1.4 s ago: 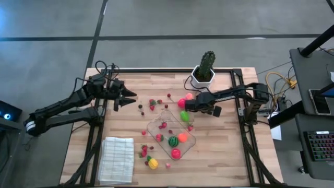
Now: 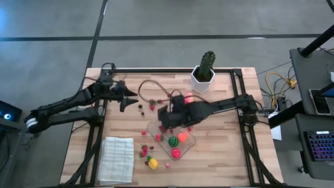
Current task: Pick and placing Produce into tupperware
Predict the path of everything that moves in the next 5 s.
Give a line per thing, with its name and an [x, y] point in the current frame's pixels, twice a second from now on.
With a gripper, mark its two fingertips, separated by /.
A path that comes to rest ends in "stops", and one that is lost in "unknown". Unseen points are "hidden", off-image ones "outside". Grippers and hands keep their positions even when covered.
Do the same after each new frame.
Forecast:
dark blackberry: [140, 107] hidden hidden hidden hidden hidden hidden hidden [153, 128] [160, 133] [164, 135]
robot's left gripper: [138, 96]/[139, 100] [136, 104]/[140, 106] [136, 103]/[140, 105] [138, 105]/[141, 108] [140, 105]/[142, 107] [140, 106]/[142, 108] [143, 106]/[145, 108] [142, 103]/[142, 104] [155, 125]/[155, 128] [160, 126]/[161, 130] [143, 117]/[146, 123]
robot's right gripper: [164, 108]/[176, 106] [169, 99]/[181, 97] [176, 96]/[188, 93] [176, 94]/[188, 92] [176, 96]/[188, 93] [176, 96]/[188, 93] [176, 96]/[188, 94] [177, 96]/[189, 91] [183, 108]/[194, 101] [186, 114]/[198, 108] [193, 122]/[204, 117]

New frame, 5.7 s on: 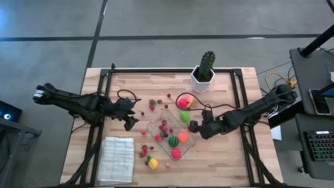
small red strawberry: hidden [190, 127] hidden [190, 128] [190, 127] [192, 127] [193, 125] hidden hidden [174, 134] [174, 134]
robot's left gripper: [135, 114]/[139, 120] [134, 114]/[137, 120] [133, 114]/[136, 120] [131, 114]/[134, 120] [131, 113]/[134, 119] [131, 113]/[134, 119] [131, 113]/[134, 119] [134, 113]/[137, 119] [134, 114]/[137, 120] [139, 118]/[142, 124] [143, 121]/[146, 127]
robot's right gripper: [189, 127]/[198, 128] [195, 126]/[205, 129] [194, 132]/[204, 134] [186, 127]/[196, 129] [186, 128]/[195, 128] [190, 127]/[195, 128] [191, 122]/[196, 122] [171, 130]/[175, 127] [168, 129]/[176, 124] [184, 119]/[195, 116] [187, 116]/[198, 112]

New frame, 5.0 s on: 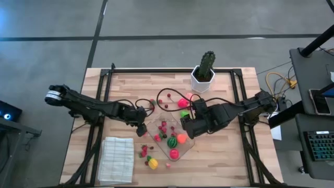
clear plastic container: [170, 135] [183, 142] stops
red raspberry: [164, 130] [175, 135] stops
dark blackberry: [164, 136] [176, 140] stops
small red strawberry: [174, 134] [186, 138] stops
red raspberry: [144, 133] [144, 133] [144, 133] hidden hidden hidden hidden hidden hidden [166, 132] [170, 136]
robot's left gripper: [143, 121]/[146, 127] [152, 127]/[155, 133] [137, 122]/[141, 127] [139, 126]/[143, 132] [140, 129]/[144, 134] [142, 130]/[146, 136] [145, 131]/[147, 134] [145, 132]/[146, 134] [152, 124]/[152, 126] [164, 129]/[164, 132] [173, 136]/[173, 138]

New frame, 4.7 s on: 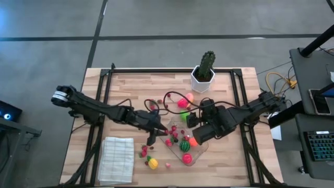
red raspberry: [166, 132] [173, 138] [171, 139] [169, 140] [169, 140] [169, 140] [169, 140] [169, 140] [168, 141] [166, 143] [165, 144]
robot's left gripper: [168, 131]/[167, 134] [173, 137]/[173, 140] [172, 131]/[173, 140] [162, 127]/[163, 135] [143, 125]/[144, 133] [139, 121]/[141, 129] [138, 120]/[139, 128] [136, 119]/[138, 127] stops
robot's right gripper: [191, 112]/[203, 109] [192, 112]/[203, 109] [192, 112]/[203, 109] [192, 112]/[203, 108] [193, 117]/[204, 111] [200, 115]/[211, 110] [184, 120]/[190, 116] [196, 113]/[206, 113] [186, 115]/[196, 114] [178, 120]/[187, 118] [182, 118]/[191, 115]

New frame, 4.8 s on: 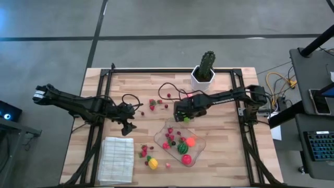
dark blackberry: [173, 143] [173, 142] [173, 142] [173, 141] [173, 141] [173, 141] [174, 140] [175, 139] stops
red raspberry: [165, 144] [164, 144] [164, 144] [161, 143] [161, 143] [161, 143] [161, 142] [161, 141] stops
green lime: [186, 117] [185, 117] [184, 116] [184, 116] [185, 115] [183, 119] [178, 132] [176, 137] [174, 142] stops
robot's left gripper: [134, 119]/[136, 127] [134, 119]/[136, 127] [134, 119]/[136, 127] [134, 119]/[136, 127] [134, 119]/[136, 127] [135, 119]/[137, 127] [135, 119]/[137, 127] [135, 122]/[137, 129] [136, 129]/[137, 137] [141, 137]/[140, 146] [144, 141]/[142, 150]
robot's right gripper: [182, 118]/[192, 116] [181, 119]/[191, 116] [180, 118]/[189, 115] [181, 118]/[188, 116] [181, 115]/[188, 113] [177, 117]/[183, 114] [175, 141]/[180, 137] [170, 140]/[179, 133] [175, 132]/[185, 124] [181, 127]/[191, 120] [180, 125]/[191, 119]

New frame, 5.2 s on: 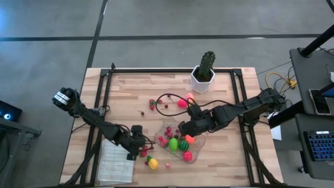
red strawberry: [145, 148] [145, 148] [145, 148] [145, 148] [145, 148] [146, 139] [158, 135] [165, 135] stops
robot's left gripper: [145, 141]/[143, 151] [146, 143]/[144, 152] [146, 145]/[144, 154] [146, 145]/[145, 152] [146, 147]/[145, 151] [145, 136]/[145, 140] [159, 131]/[158, 136] [161, 126]/[161, 137] [141, 119]/[142, 129] [137, 130]/[137, 139] [137, 146]/[134, 155]
robot's right gripper: [180, 125]/[191, 119] [180, 125]/[191, 119] [180, 125]/[191, 118] [180, 125]/[191, 119] [180, 125]/[191, 119] [180, 125]/[191, 119] [181, 116]/[193, 111] [182, 116]/[194, 112] [187, 135]/[198, 130] [182, 170]/[193, 167] [186, 183]/[197, 183]

